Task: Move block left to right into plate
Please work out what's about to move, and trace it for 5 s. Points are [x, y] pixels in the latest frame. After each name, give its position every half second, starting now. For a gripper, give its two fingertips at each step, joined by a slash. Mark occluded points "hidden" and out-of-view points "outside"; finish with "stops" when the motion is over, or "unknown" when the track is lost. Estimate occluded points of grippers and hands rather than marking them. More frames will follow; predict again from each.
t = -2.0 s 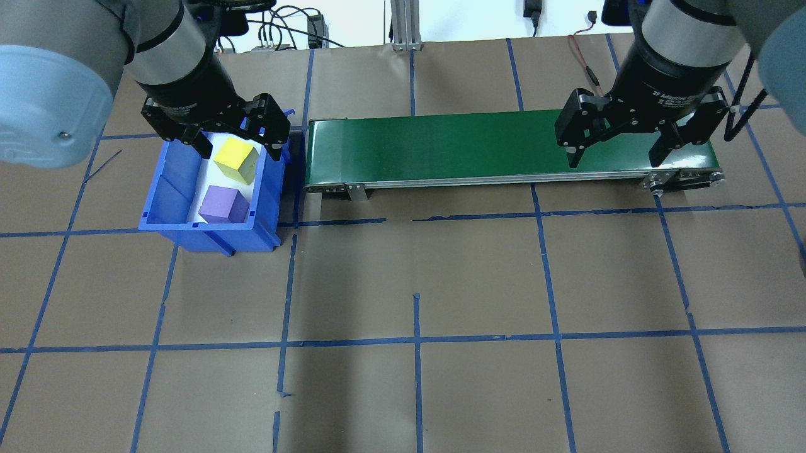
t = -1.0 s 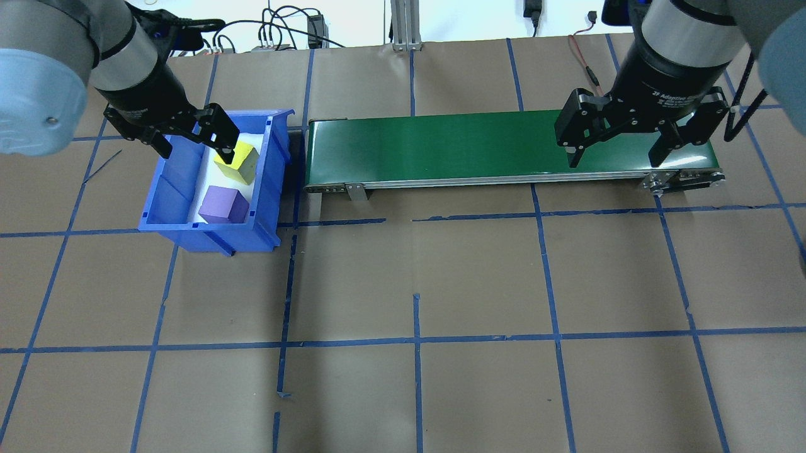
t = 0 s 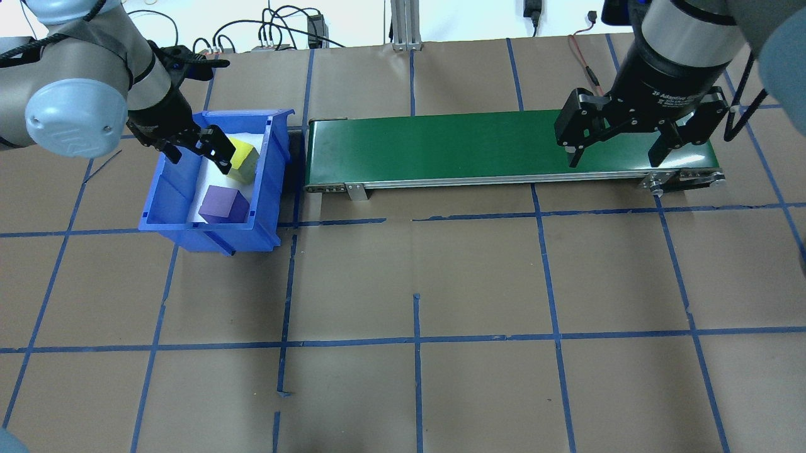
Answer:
purple block: [223, 205] [223, 205] [223, 205] [223, 205] [217, 198] [200, 175] [223, 148] [316, 140] [356, 144] [372, 147] [363, 147]
robot's left gripper: [180, 159]/[226, 169] [191, 175]/[235, 184] [202, 181]/[243, 191] [214, 190]/[244, 197] [222, 193]/[234, 196] [192, 163]/[206, 167] [212, 125]/[228, 129] [305, 119]/[321, 122] [361, 132]/[376, 135] [363, 130]/[389, 137] [335, 121]/[380, 132]

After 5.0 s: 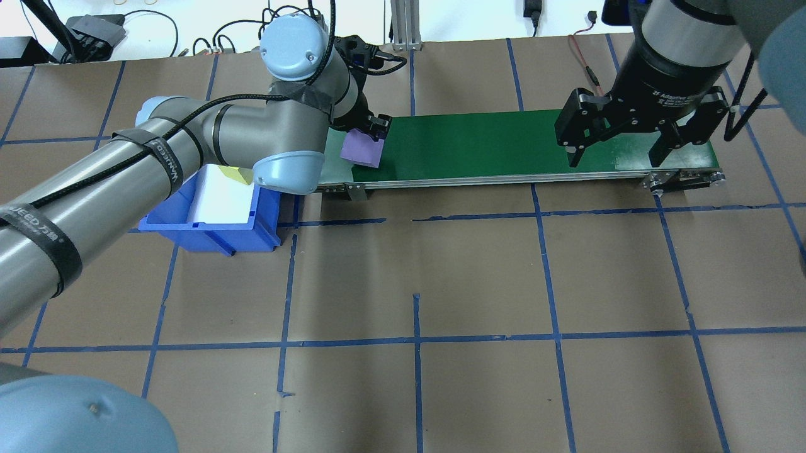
purple block: [363, 147] [379, 142] [400, 140] [419, 139] [436, 138] [453, 136] [466, 136] [482, 136] [504, 135] [517, 133] [531, 133]
yellow block: [237, 161] [237, 161] [237, 161] [237, 161] [237, 161] [237, 161] [237, 161] [237, 161] [237, 161] [236, 158] [237, 125]
robot's left gripper: [335, 121]/[380, 132] [297, 107]/[344, 116] [224, 97]/[270, 107] [217, 115]/[258, 128] [205, 125]/[243, 140] [210, 139]/[247, 152] [207, 134]/[245, 147] [210, 140]/[247, 153] [222, 152]/[251, 163] [229, 153]/[246, 159] [209, 96]/[229, 106]
robot's right gripper: [573, 162]/[648, 163] [573, 163]/[648, 163] [573, 162]/[648, 163] [573, 163]/[648, 163] [573, 163]/[649, 163] [575, 163]/[651, 163] [575, 163]/[651, 163] [575, 164]/[651, 164] [575, 163]/[651, 163] [613, 140]/[682, 142] [605, 112]/[655, 120]

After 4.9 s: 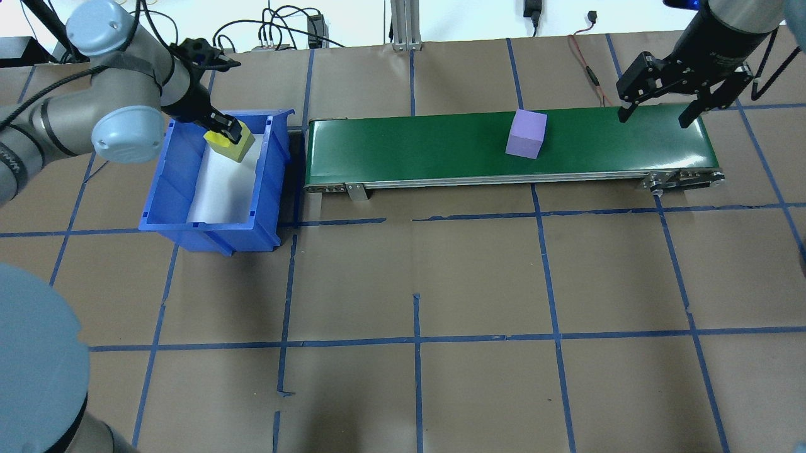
purple block: [526, 133] [544, 133] [565, 132] [583, 131] [603, 132] [682, 139] [768, 169] hidden hidden hidden hidden
yellow block: [229, 140] [256, 88] [308, 115] [341, 131] [358, 131] [374, 131] [388, 131] [404, 129] [420, 129] [435, 128] [455, 127]
robot's left gripper: [213, 116]/[232, 125] [248, 75]/[270, 86] [297, 104]/[324, 116] [301, 118]/[339, 132] [252, 108]/[298, 124] [194, 145]/[248, 158] [192, 154]/[247, 165] stops
robot's right gripper: [616, 115]/[670, 121] [580, 105]/[623, 120] [568, 106]/[608, 126] [566, 114]/[602, 132] [590, 131]/[600, 135] [642, 131]/[654, 133] [785, 185]/[799, 185] outside outside outside [784, 183]/outside

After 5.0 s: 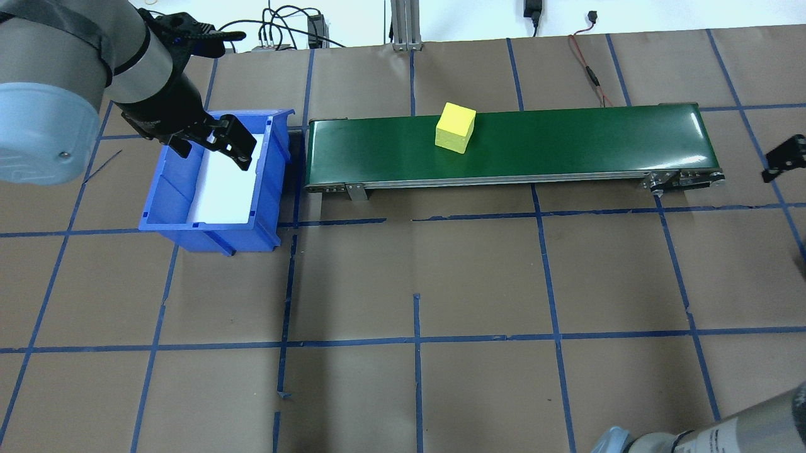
yellow block: [455, 127] [466, 127] [486, 126] [504, 126] [519, 125] [532, 124] [556, 124] [574, 123] [590, 123] [618, 126] [688, 142]
robot's right gripper: [784, 183]/outside [643, 150]/[693, 158] [569, 120]/[615, 133] [551, 115]/[595, 135] [551, 114]/[594, 134] [552, 102]/[594, 123] [552, 102]/[593, 124] [556, 103]/[597, 123] [571, 110]/[611, 127] [599, 118]/[622, 123] [658, 131]/[679, 132]

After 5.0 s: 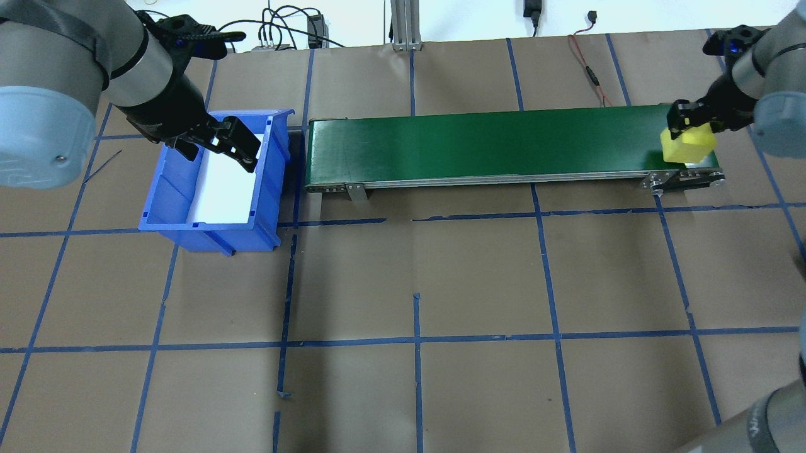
yellow block: [688, 142] [804, 210] hidden hidden hidden hidden hidden hidden hidden hidden hidden
robot's left gripper: [197, 157]/[252, 167] [197, 157]/[252, 168] [198, 157]/[252, 168] [198, 157]/[252, 168] [197, 157]/[251, 168] [196, 157]/[250, 168] [194, 158]/[249, 168] [192, 158]/[247, 169] [191, 156]/[247, 167] [178, 152]/[238, 159] [171, 148]/[236, 153]
robot's right gripper: [658, 131]/[679, 132] outside outside outside outside outside [694, 197]/[764, 195] [598, 182]/[679, 182] [553, 181]/[634, 175] [539, 179]/[611, 173] [561, 169]/[633, 168]

